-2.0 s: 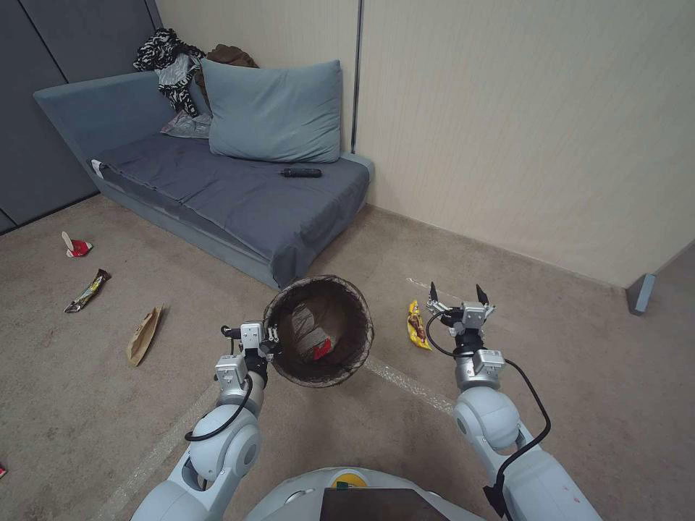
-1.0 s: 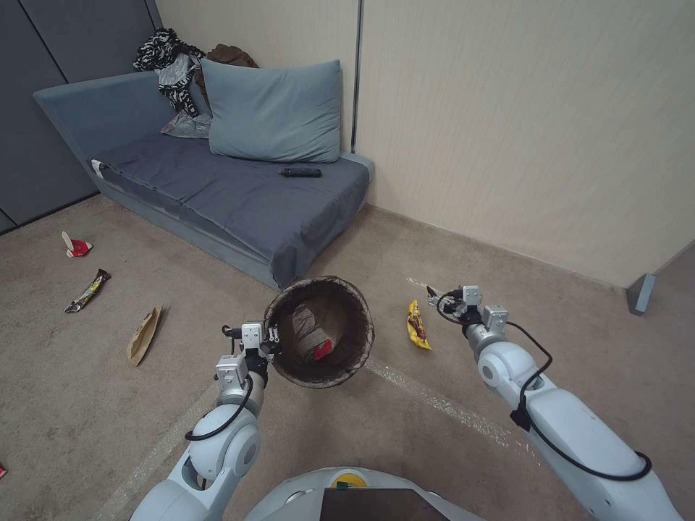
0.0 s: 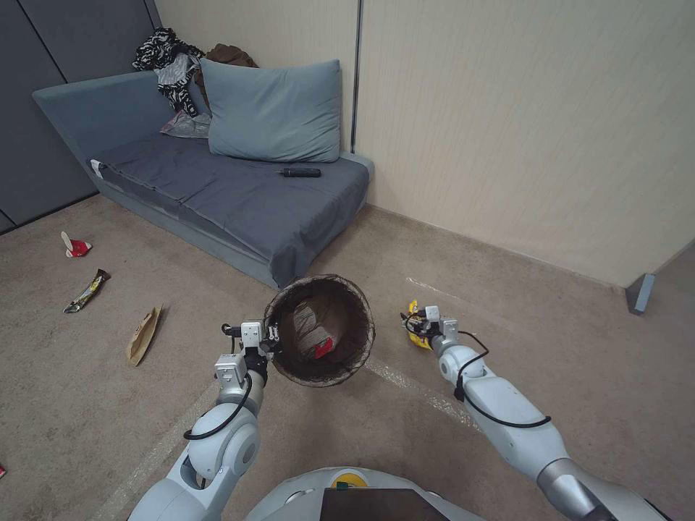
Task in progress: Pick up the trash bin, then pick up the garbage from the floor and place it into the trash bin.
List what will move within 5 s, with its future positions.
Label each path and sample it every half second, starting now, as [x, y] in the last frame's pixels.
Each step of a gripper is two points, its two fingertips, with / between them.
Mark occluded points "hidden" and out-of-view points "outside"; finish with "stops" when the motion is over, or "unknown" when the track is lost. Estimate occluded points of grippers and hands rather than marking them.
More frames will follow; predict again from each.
dark round trash bin: [319, 330] [320, 329] [321, 328] [321, 328] [321, 327] [320, 325] [320, 324] [320, 324] [325, 330] [332, 341] [335, 345]
yellow snack wrapper: [417, 326] [417, 326] [417, 326] [417, 326] [417, 326] [416, 325] [417, 323] [419, 322] [439, 289] [455, 216] [415, 181]
robot's left gripper: [277, 312]/[278, 312] [277, 311]/[278, 311] [278, 310]/[279, 310] [277, 309]/[279, 309] [277, 308]/[278, 308] [277, 307]/[278, 307] [275, 306]/[276, 306] [276, 306]/[277, 306] [281, 312]/[282, 311] [290, 321]/[291, 321] [293, 323]/[294, 323]
robot's right gripper: [438, 306]/[409, 309] [425, 314]/[396, 314] [427, 314]/[399, 312] [430, 317]/[402, 314] [431, 322]/[402, 320] [429, 324]/[402, 323] [418, 330]/[406, 330] [416, 329]/[415, 329] [439, 297]/[438, 297] [453, 218]/[453, 218] [410, 195]/[409, 195]

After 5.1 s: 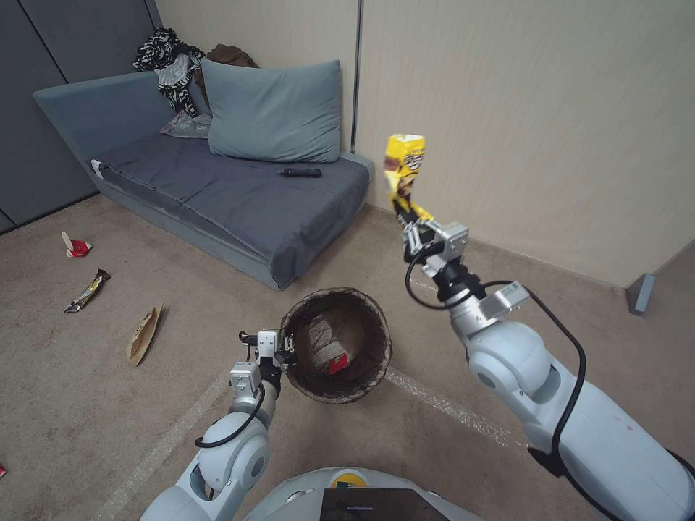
dark round trash bin: [336, 345] [336, 343] [332, 336] [332, 333] [331, 333] [331, 334] [322, 331] [312, 329] [310, 331] [314, 337] [315, 341]
yellow snack wrapper: [405, 177] [332, 256] [316, 302] [314, 314] [320, 341] [325, 354] [317, 352] [305, 351] [304, 353] [308, 358] [308, 361]
brown paper bag: [143, 335] [143, 335] [143, 335] [143, 335] [143, 335] [143, 335] [143, 335] [143, 335] [143, 335] [146, 334] [160, 326]
robot's left gripper: [293, 323]/[295, 323] [294, 321]/[295, 321] [290, 316]/[291, 316] [289, 313]/[290, 313] [289, 313]/[290, 313] [289, 314]/[290, 314] [279, 314]/[280, 314] [266, 311]/[267, 311] [267, 313]/[268, 313] [271, 318]/[272, 318] [272, 321]/[273, 320]
robot's right gripper: [395, 204]/[395, 204] [338, 274]/[337, 274] [317, 319]/[317, 320] [317, 334]/[317, 334] [328, 324]/[313, 339] [344, 291]/[309, 320] [426, 227]/[381, 239] [519, 261]/[467, 258] [505, 288]/[454, 283] [495, 284]/[446, 279] [492, 284]/[443, 279]

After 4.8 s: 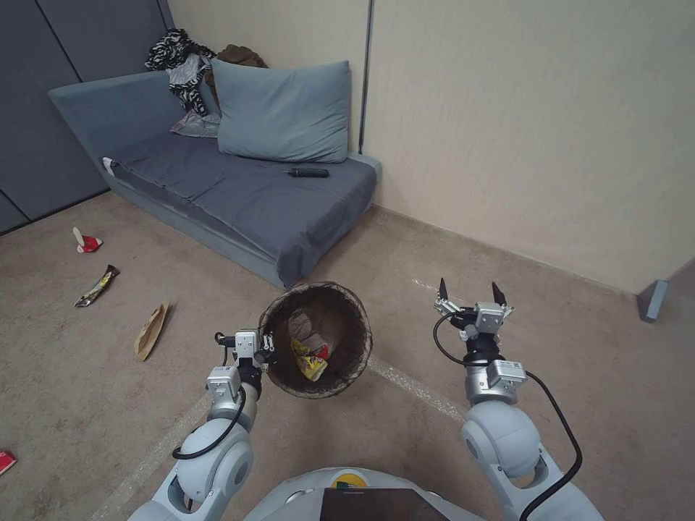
brown paper bag: [151, 331] [173, 318] [200, 306] [227, 294] [278, 279] [331, 273] [386, 277] [397, 278] [399, 283] [402, 302] [406, 320]
robot's right gripper: [493, 284]/[444, 279] [491, 283]/[442, 279] [484, 285]/[436, 281] [478, 285]/[431, 282] [476, 285]/[429, 281] [475, 285]/[428, 281] [476, 285]/[429, 281] [479, 285]/[432, 280] stops

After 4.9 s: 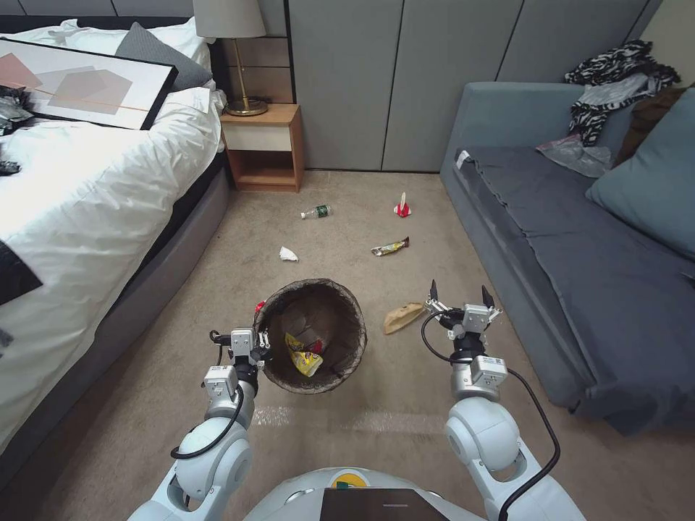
brown paper bag: [405, 317] [409, 333] [413, 349] [416, 363] stops
robot's right gripper: [482, 287]/[434, 281] [482, 287]/[434, 281] [479, 287]/[432, 281] [467, 299]/[426, 290] [440, 306]/[406, 292] [425, 319]/[395, 302] [421, 331]/[393, 313] [438, 329]/[408, 310] [449, 345]/[418, 326] [446, 358]/[416, 338] [442, 363]/[413, 344]

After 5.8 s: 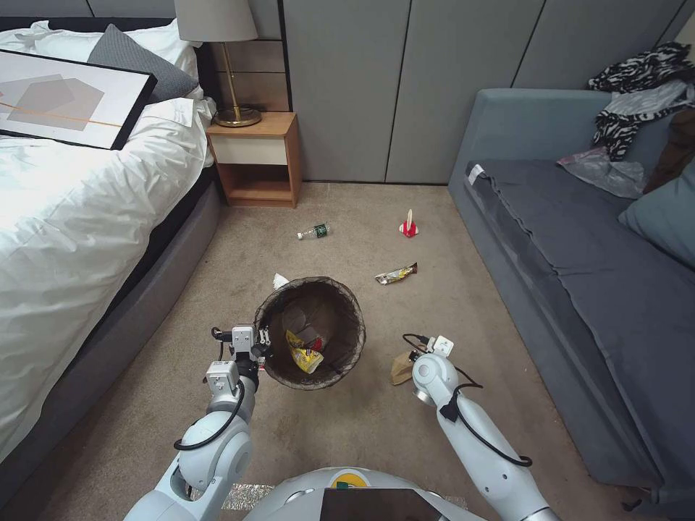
dark round trash bin: [309, 332] [309, 331] [311, 333] [316, 338] [321, 343] [327, 348] [329, 349] [326, 347] [325, 344] stops
yellow snack wrapper: [304, 353] [305, 352] [306, 353] [309, 358] [312, 363] [316, 367] [318, 369] [316, 365] stops
brown paper bag: [416, 363] [417, 365] [420, 353] [419, 317] [407, 273] [395, 229] [373, 220] [336, 262] [329, 287] [330, 308] [323, 324]
robot's left gripper: [267, 314]/[268, 314] [267, 312]/[268, 312] [267, 312]/[268, 312] [274, 318]/[275, 318] [281, 323]/[282, 323] [287, 325]/[288, 325] [289, 324]/[290, 324] [287, 321]/[288, 321] [286, 319]/[287, 319] stops
robot's right gripper: [423, 360]/[417, 356] [421, 358]/[421, 358] [422, 354]/[422, 354] [427, 307]/[427, 307] [442, 254]/[442, 254] [429, 219]/[429, 219] [372, 227]/[372, 227] [340, 276]/[340, 276] [335, 312]/[335, 312] [333, 324]/[333, 324] [340, 321]/[327, 328]

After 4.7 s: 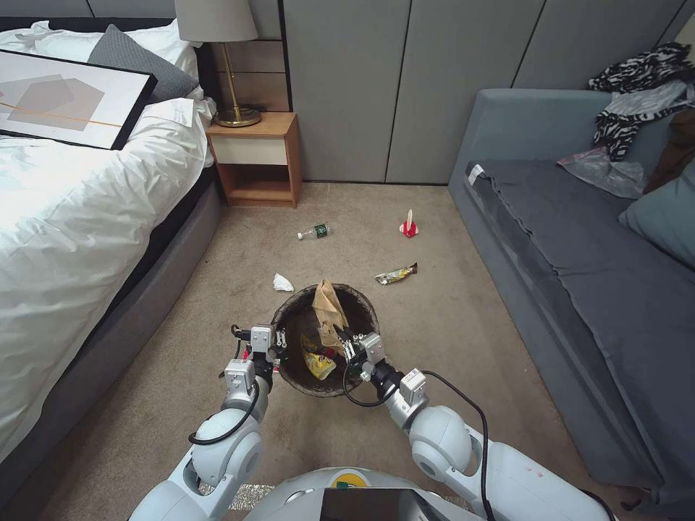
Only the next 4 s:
dark round trash bin: [325, 340] [324, 340] [321, 339] [313, 336] [307, 333] stops
yellow snack wrapper: [317, 360] [317, 362] [314, 362] [308, 359] [303, 357] stops
brown paper bag: [330, 316] [319, 329] [309, 335] [301, 333] [295, 331] stops
robot's left gripper: [285, 316]/[286, 316] [285, 316]/[286, 316] [282, 317]/[284, 317] [272, 315]/[273, 315] [266, 313]/[267, 313] stops
robot's right gripper: [336, 326]/[334, 327] [345, 311]/[323, 325] [391, 264]/[350, 278] [489, 281]/[442, 279] [479, 304]/[434, 303] [472, 306]/[428, 308] [473, 301]/[428, 303] stops

